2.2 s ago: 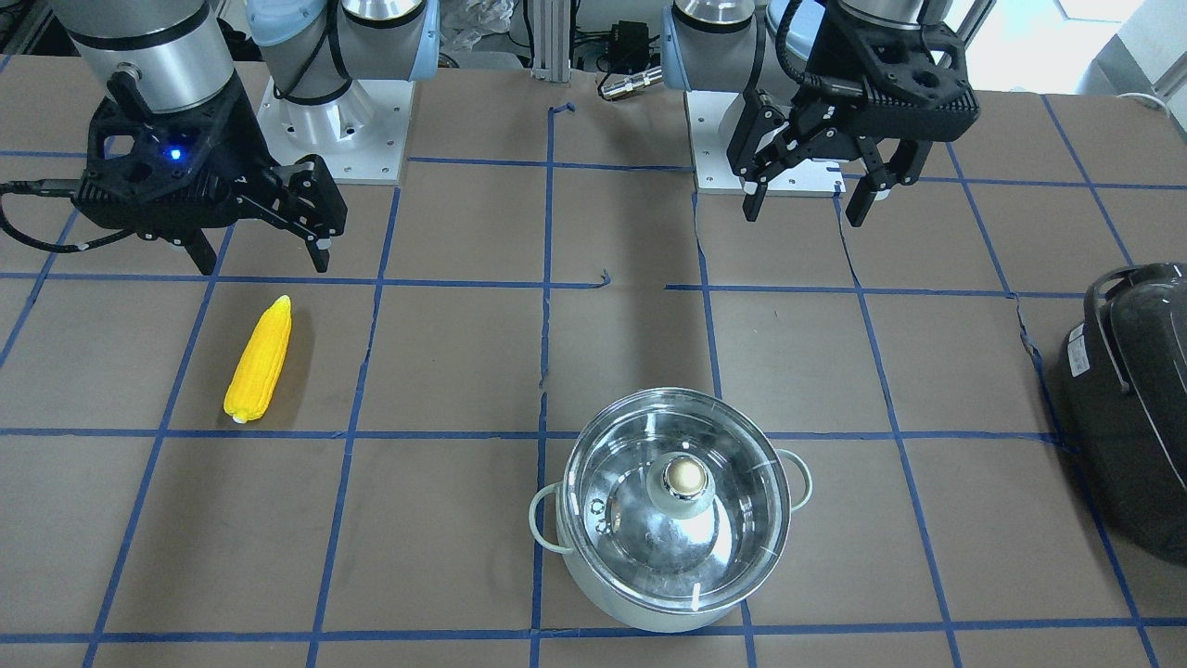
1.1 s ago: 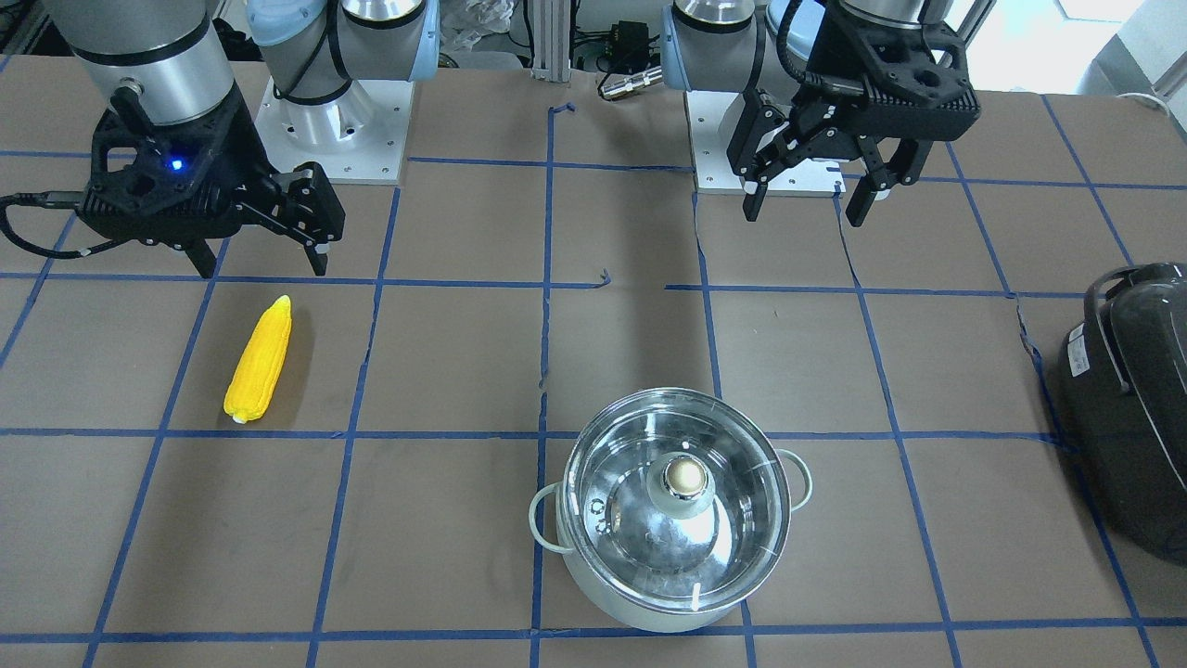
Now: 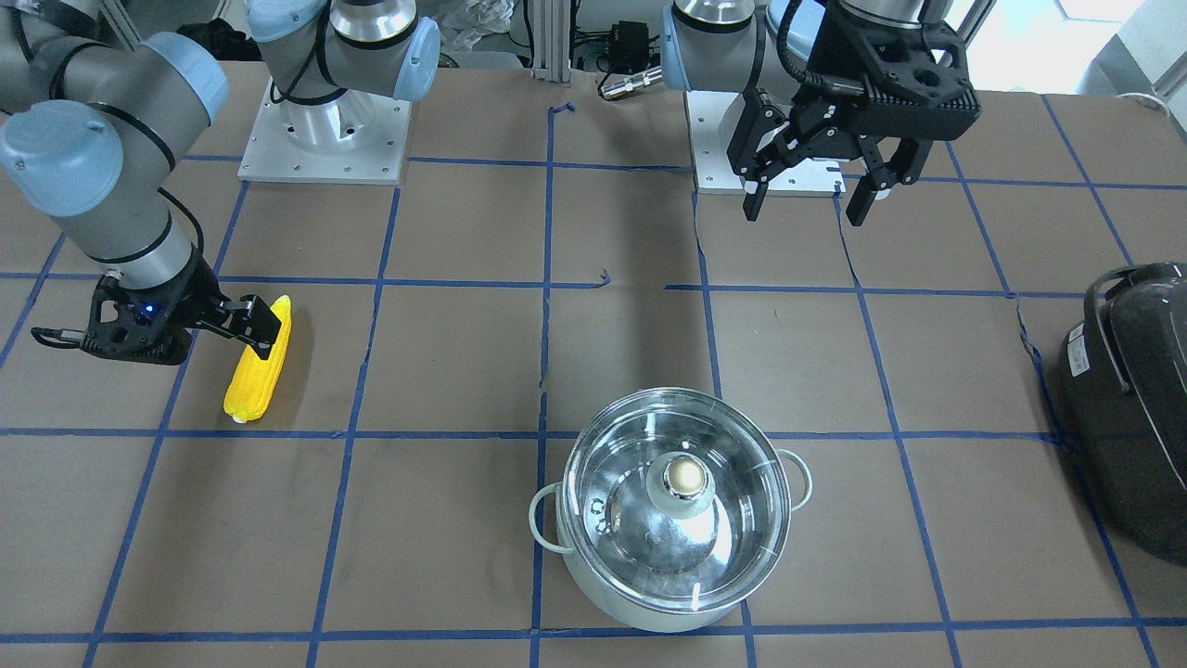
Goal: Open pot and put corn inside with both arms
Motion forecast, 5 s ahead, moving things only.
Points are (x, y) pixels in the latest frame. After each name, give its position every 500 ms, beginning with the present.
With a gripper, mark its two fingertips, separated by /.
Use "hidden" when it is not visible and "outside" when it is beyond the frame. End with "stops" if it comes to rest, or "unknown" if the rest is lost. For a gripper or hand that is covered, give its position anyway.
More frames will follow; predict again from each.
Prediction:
yellow corn cob: (260, 358) (260, 358) (260, 358) (259, 359) (258, 361) (251, 359) (242, 355) (351, 375) (468, 402) (544, 439) (620, 476)
glass pot lid with knob: (677, 497) (677, 497) (677, 497) (677, 497) (677, 497) (687, 509) (699, 523) (839, 522) (966, 517) (943, 500) (920, 484)
robot's left gripper: (847, 222)/(753, 218) (846, 223)/(752, 218) (830, 287)/(740, 284) (768, 412)/(684, 414) (721, 470)/(638, 471) (711, 477)/(639, 477) (715, 492)/(667, 490) (894, 519)/(842, 512) (1004, 504)/(958, 488) (949, 473)/(911, 459) (935, 460)/(889, 442)
robot's right gripper: (267, 352)/(193, 345) (286, 364)/(220, 358) (294, 373)/(230, 367) (291, 380)/(237, 375) (282, 383)/(246, 380) (265, 386)/(241, 383) (262, 381)/(236, 379) (320, 375)/(288, 375) (506, 428)/(471, 429) (655, 482)/(622, 482) (699, 511)/(669, 511)

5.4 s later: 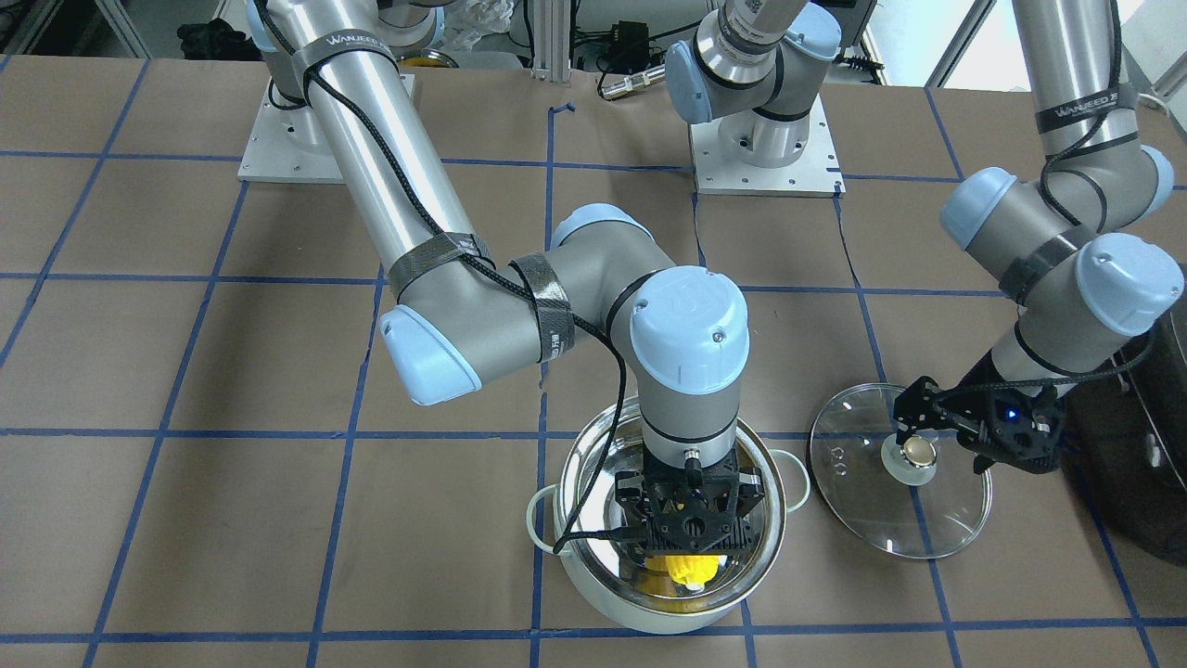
yellow corn cob: (686, 508) (683, 513) (669, 515) (654, 516) stops
robot's left gripper: (981, 466)/(908, 438) (1033, 433)/(945, 398) (997, 296)/(900, 274) (921, 227)/(829, 222) (860, 240)/(766, 236) (839, 238)/(746, 233) (839, 236)/(747, 232) (840, 236)/(747, 231) (842, 235)/(749, 230) (848, 238)/(754, 233) (858, 241)/(765, 238)
robot's right gripper: (704, 527)/(675, 527) (701, 531)/(669, 531) (727, 524)/(646, 528) (702, 497)/(615, 506) (476, 424)/(379, 435) (321, 287)/(218, 291) (323, 229)/(222, 232) (326, 241)/(222, 244) (325, 250)/(220, 255) stops

